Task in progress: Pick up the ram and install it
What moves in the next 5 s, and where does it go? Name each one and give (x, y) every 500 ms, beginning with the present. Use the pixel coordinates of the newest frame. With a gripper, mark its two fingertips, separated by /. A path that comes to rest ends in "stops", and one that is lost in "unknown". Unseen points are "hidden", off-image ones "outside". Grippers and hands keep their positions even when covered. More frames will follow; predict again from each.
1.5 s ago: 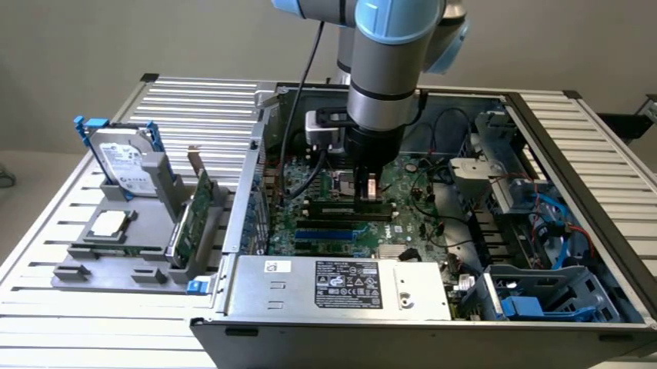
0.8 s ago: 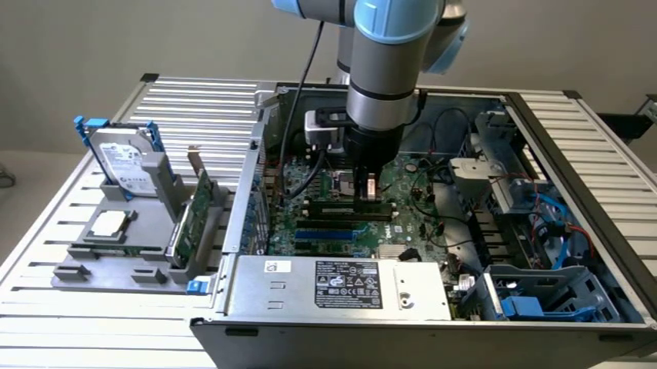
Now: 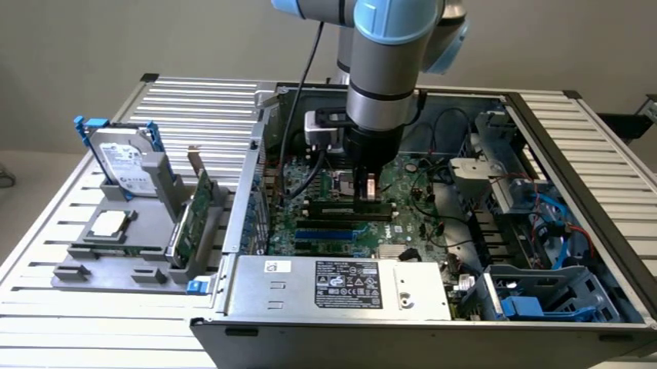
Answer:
gripper: (358, 206)/(358, 208) (358, 207)/(358, 208) (357, 207)/(358, 208) (357, 207)/(357, 208) (357, 207)/(357, 208) (357, 207)/(357, 208) (357, 204)/(357, 210) (356, 200)/(358, 214) stops

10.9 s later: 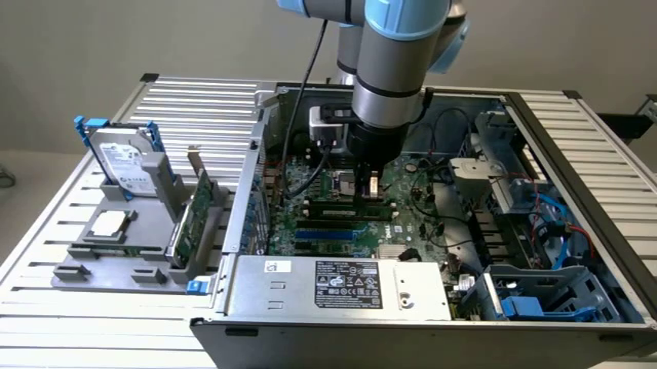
gripper: (359, 205)/(359, 205) (358, 206)/(358, 206) (358, 207)/(358, 207) (358, 204)/(358, 204) (357, 201)/(357, 201) (352, 201)/(352, 201) (346, 201)/(346, 201) (340, 201)/(340, 201) (335, 202)/(335, 202) (333, 204)/(333, 204) (332, 206)/(332, 207)

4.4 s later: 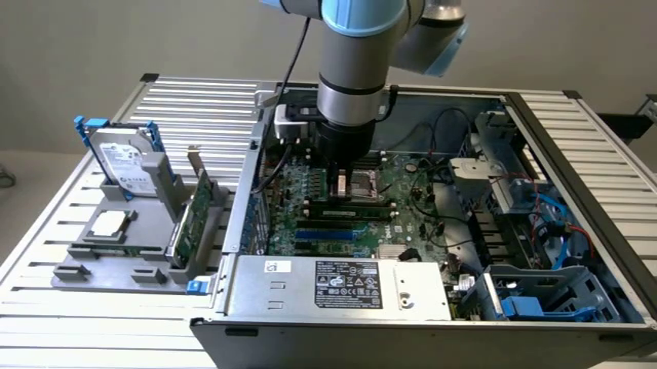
gripper: (333, 204)/(333, 204) (332, 206)/(332, 206) (332, 206)/(332, 207) (332, 202)/(332, 202) (336, 198)/(336, 198) (344, 197)/(344, 197) (354, 195)/(354, 195) (356, 193)/(356, 194) stops

